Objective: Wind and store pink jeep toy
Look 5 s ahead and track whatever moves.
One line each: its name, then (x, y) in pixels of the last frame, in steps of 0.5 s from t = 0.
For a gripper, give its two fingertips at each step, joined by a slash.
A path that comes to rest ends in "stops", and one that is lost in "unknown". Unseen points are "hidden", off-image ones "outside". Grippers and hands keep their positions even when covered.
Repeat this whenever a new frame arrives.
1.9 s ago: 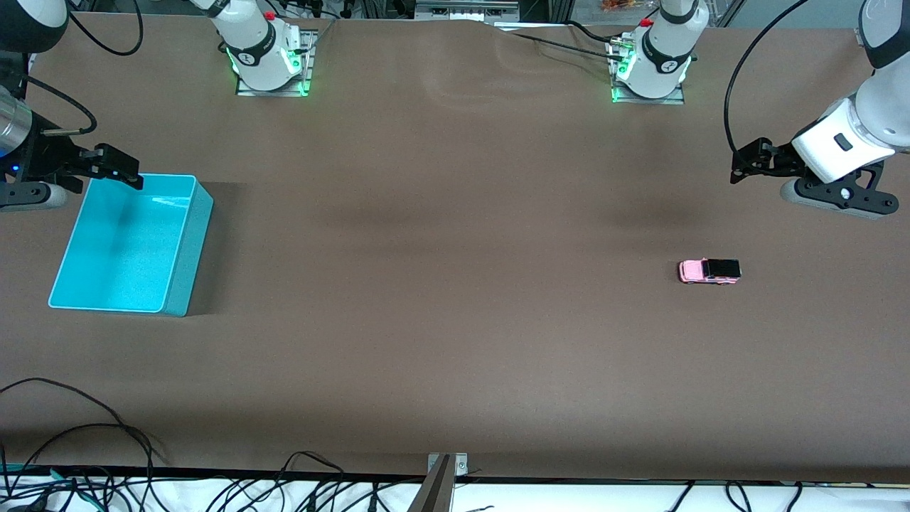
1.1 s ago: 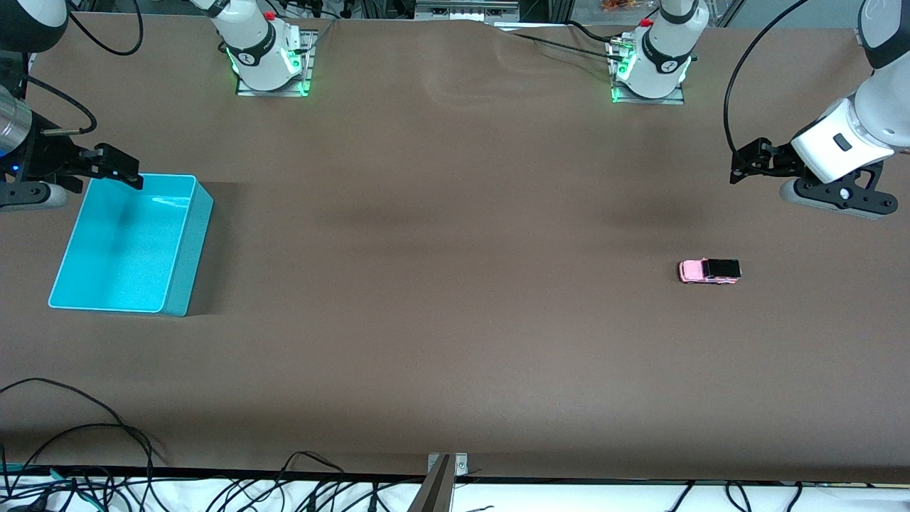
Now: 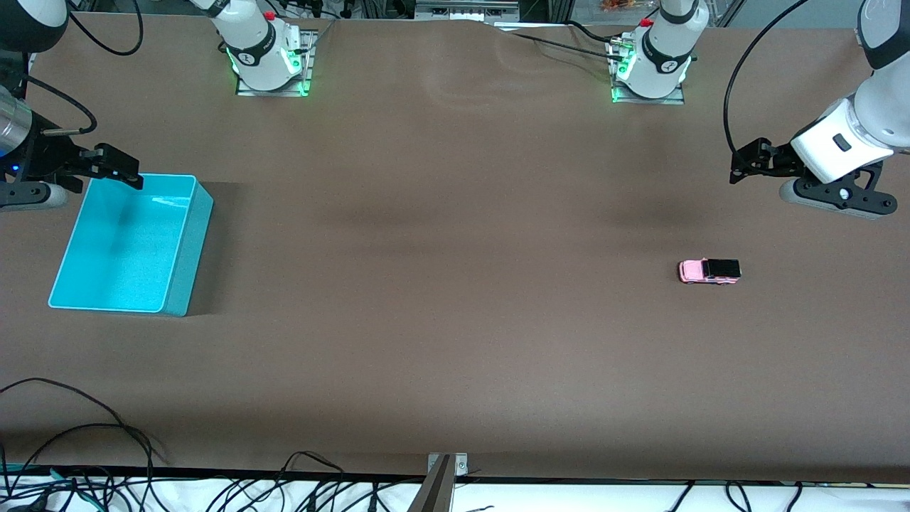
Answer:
robot's left gripper: (735, 178)/(787, 190) (735, 178)/(787, 190) (735, 178)/(787, 190) (734, 176)/(787, 188) (739, 162)/(785, 190) (761, 179)/(794, 219) (742, 227)/(759, 268) (728, 247)/(734, 284) (721, 250)/(725, 287) (715, 257)/(718, 284) (712, 262)/(713, 281)

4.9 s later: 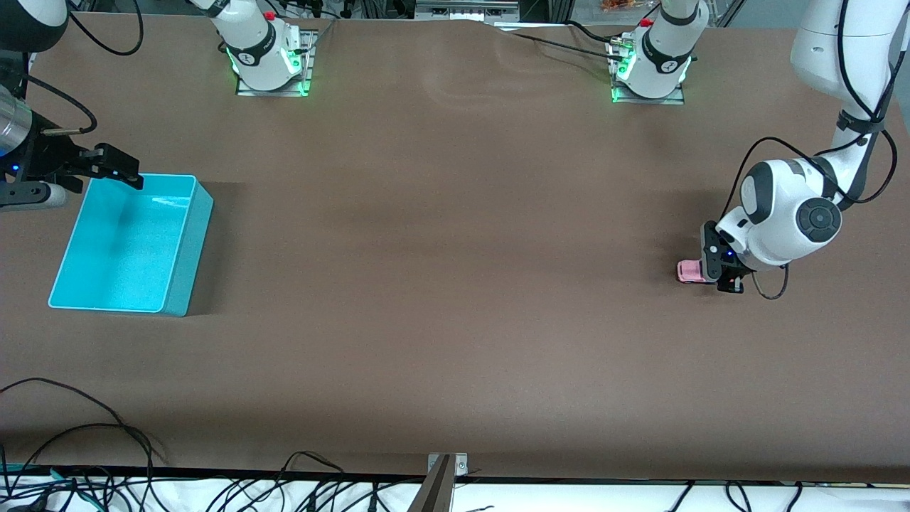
pink toy jeep: (707, 270) (731, 270) (769, 269) (806, 266) (814, 265) (774, 264) (682, 262) (551, 257) (390, 250) (229, 242) (229, 242)
robot's left gripper: (712, 262)/(713, 281) (723, 262)/(725, 281) (775, 259)/(779, 278) (813, 256)/(818, 275) (827, 256)/(831, 275) (832, 245)/(835, 283) (838, 236)/(849, 277) (830, 250)/(853, 291) (802, 259)/(832, 301) (782, 250)/(827, 290) (785, 250)/(839, 275)

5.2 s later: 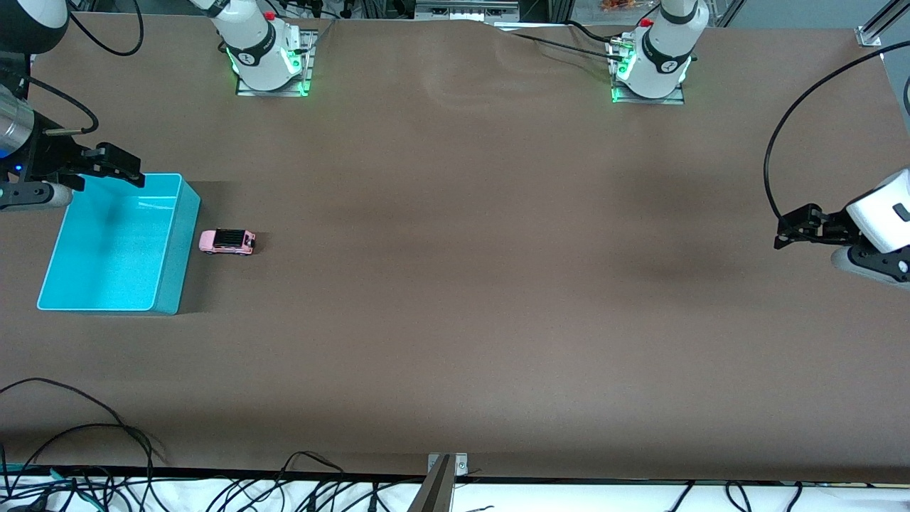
pink toy jeep: (227, 242) (227, 242) (227, 242) (227, 242) (227, 242) (227, 242) (227, 242) (227, 242) (225, 242) (221, 243) (194, 236)
robot's left gripper: (779, 243)/(835, 261) (758, 198)/(810, 208) (752, 196)/(804, 205) (754, 197)/(805, 206) (766, 200)/(820, 207) stops
robot's right gripper: (85, 185)/(139, 182) (90, 188)/(143, 185) (132, 212)/(179, 209) (176, 225)/(217, 222) (194, 222)/(228, 234) (219, 218)/(236, 247) (228, 221)/(232, 255) (226, 220)/(229, 254) (228, 228)/(230, 248) (219, 232)/(220, 250) (207, 222)/(221, 237)

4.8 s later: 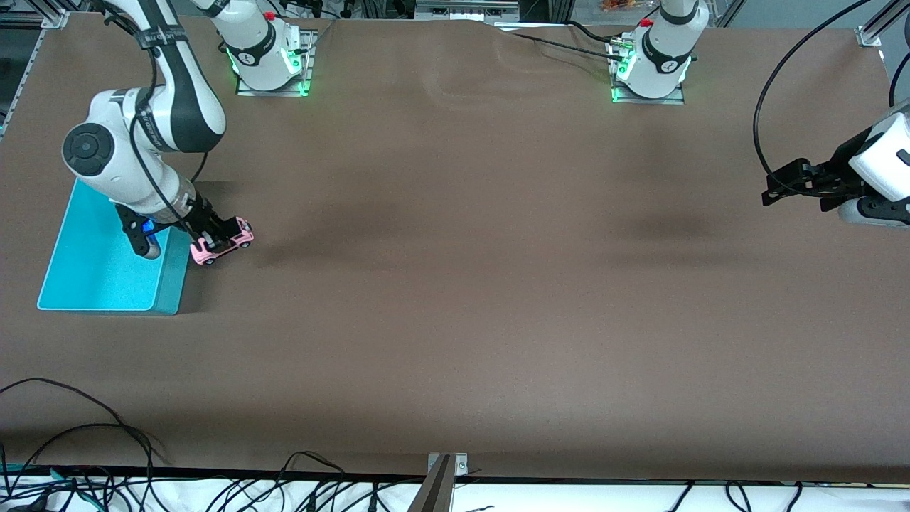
pink toy jeep: (222, 240) (153, 229) (120, 220) (124, 219) stops
robot's right gripper: (220, 226)/(229, 244) (156, 217)/(173, 228) (97, 202)/(119, 208) (117, 208)/(138, 212) (105, 206)/(142, 213) (93, 198)/(136, 205) (79, 192)/(126, 204) (59, 167)/(105, 178) (94, 176)/(143, 181) (87, 183)/(141, 190) (86, 182)/(142, 183)

